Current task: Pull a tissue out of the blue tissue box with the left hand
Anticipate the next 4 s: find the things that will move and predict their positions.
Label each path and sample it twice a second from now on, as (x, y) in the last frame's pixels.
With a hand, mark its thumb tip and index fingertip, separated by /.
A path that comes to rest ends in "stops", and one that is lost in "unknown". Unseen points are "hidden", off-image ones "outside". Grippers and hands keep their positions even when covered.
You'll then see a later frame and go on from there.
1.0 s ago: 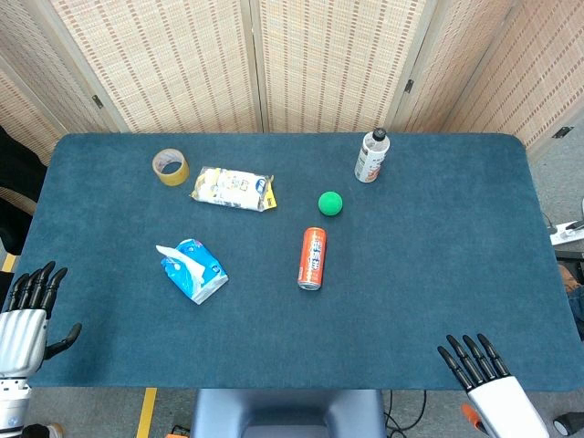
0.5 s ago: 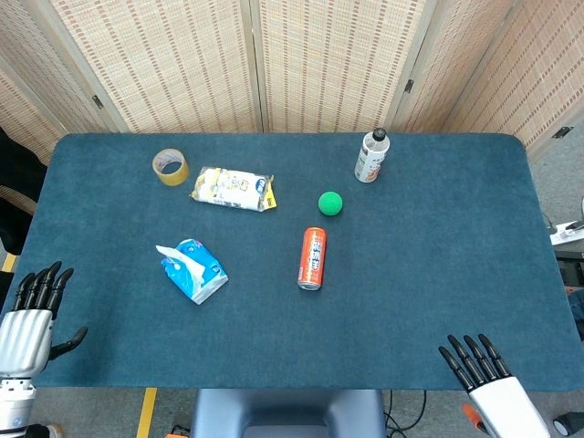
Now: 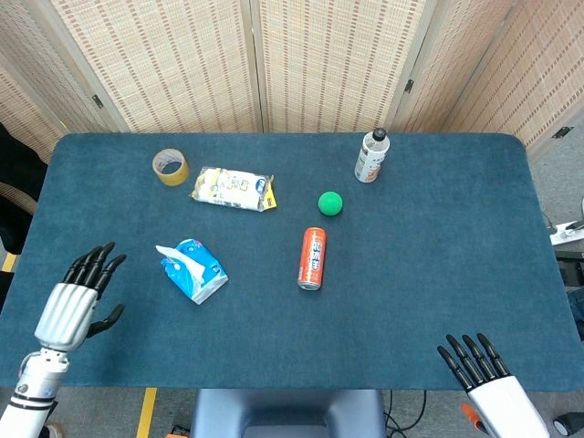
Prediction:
white tissue: (183, 262) (183, 262) (183, 262) (183, 266) (180, 263) (157, 224) (124, 246) (105, 291) (107, 321)
left robot hand: (122, 307)/(125, 255) (174, 289)/(189, 260) (182, 277)/(198, 249) (182, 266)/(189, 256) (176, 256)/(182, 248) (140, 222)/(145, 208) (96, 247)/(99, 237) (84, 296)/(82, 268) (95, 326)/(88, 268)

